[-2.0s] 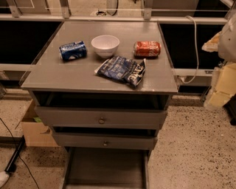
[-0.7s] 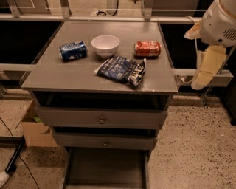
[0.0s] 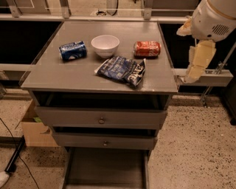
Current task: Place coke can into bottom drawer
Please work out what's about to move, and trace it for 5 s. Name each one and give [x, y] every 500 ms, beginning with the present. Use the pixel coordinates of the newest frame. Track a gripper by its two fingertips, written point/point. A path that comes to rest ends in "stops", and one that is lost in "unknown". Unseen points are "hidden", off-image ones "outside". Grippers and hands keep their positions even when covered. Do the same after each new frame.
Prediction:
robot gripper with yellow fingers: [177, 34]/[186, 82] [173, 30]/[183, 76] [165, 28]/[176, 70] [158, 27]/[171, 66] [156, 28]/[169, 66] [157, 32]/[168, 67] [155, 33]/[166, 66] [146, 29]/[157, 63] [145, 29]/[154, 63] [146, 31]/[156, 66] [148, 34]/[157, 68]

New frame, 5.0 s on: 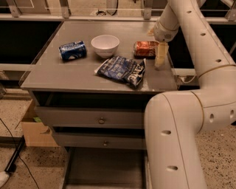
red coke can: [147, 49] [147, 49] [147, 49] [147, 49] [147, 49] [147, 49] [147, 49] [147, 49] [147, 49] [148, 47] [153, 44]
robot gripper with yellow fingers: [148, 34]/[157, 68] [147, 30]/[157, 64] [147, 25]/[157, 60] [147, 29]/[157, 63] [147, 33]/[156, 66] [147, 35]/[155, 65] [148, 41]/[152, 60] [148, 42]/[151, 59] [148, 42]/[151, 58] [150, 40]/[153, 57] [155, 36]/[158, 54]

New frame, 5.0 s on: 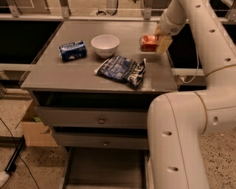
red coke can: [153, 44] [162, 36] [171, 25] [171, 25] [172, 24] [185, 19] [197, 14] [195, 15] [198, 15] [202, 19] [208, 34]
robot gripper with yellow fingers: [155, 36]/[158, 54] [164, 28]/[168, 48] [174, 15]/[177, 38] [174, 15]/[177, 38] [174, 14]/[177, 38] [189, 8]/[189, 35] [203, 2]/[201, 32] [201, 3]/[199, 33] [204, 3]/[201, 33] [209, 7]/[205, 38] [214, 22]/[210, 52]

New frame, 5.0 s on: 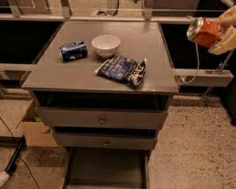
red coke can: [208, 34] [210, 36] [213, 38] [210, 56] [205, 73] [201, 77] [191, 89] [178, 106] [168, 117] [160, 126] [150, 133]
robot gripper with yellow fingers: [214, 22]/[210, 52] [217, 24]/[211, 55] [219, 27]/[213, 58] [216, 45]/[212, 76] [209, 61]/[206, 91] [205, 65]/[203, 95] [194, 75]/[193, 107] [180, 92]/[179, 124] [170, 104]/[169, 135] [162, 113]/[161, 143] [152, 121]/[151, 150]

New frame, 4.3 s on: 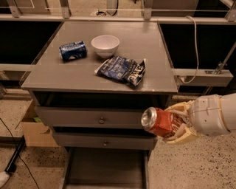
red coke can: [163, 123] [153, 131] [143, 139] [135, 146] [130, 151] [125, 154] [121, 156] [117, 158] [115, 159] [113, 160] [113, 162]
robot gripper with yellow fingers: [165, 110]/[164, 141] [156, 118]/[154, 148] [146, 127]/[144, 154] [138, 135]/[135, 160] [133, 141]/[130, 166] [128, 144]/[125, 168] [124, 147]/[121, 170] [121, 149]/[117, 171] [119, 150]/[115, 172] [118, 152]/[113, 172] [117, 154]/[112, 174]

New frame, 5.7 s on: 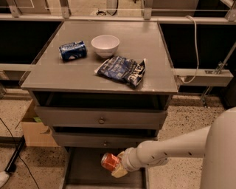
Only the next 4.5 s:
red coke can: [113, 164] [113, 165] [115, 166] [113, 167] [112, 168] [111, 170] [111, 172] [110, 173] [110, 174] [110, 176]
robot gripper with yellow fingers: [117, 156]/[112, 175] [118, 158]/[112, 176] [119, 159]/[113, 176] [118, 161]/[112, 177] [117, 162]/[111, 178] [116, 164]/[110, 179] [115, 166]/[109, 181] [114, 167]/[108, 181] [114, 168]/[108, 183] [114, 170]/[108, 185]

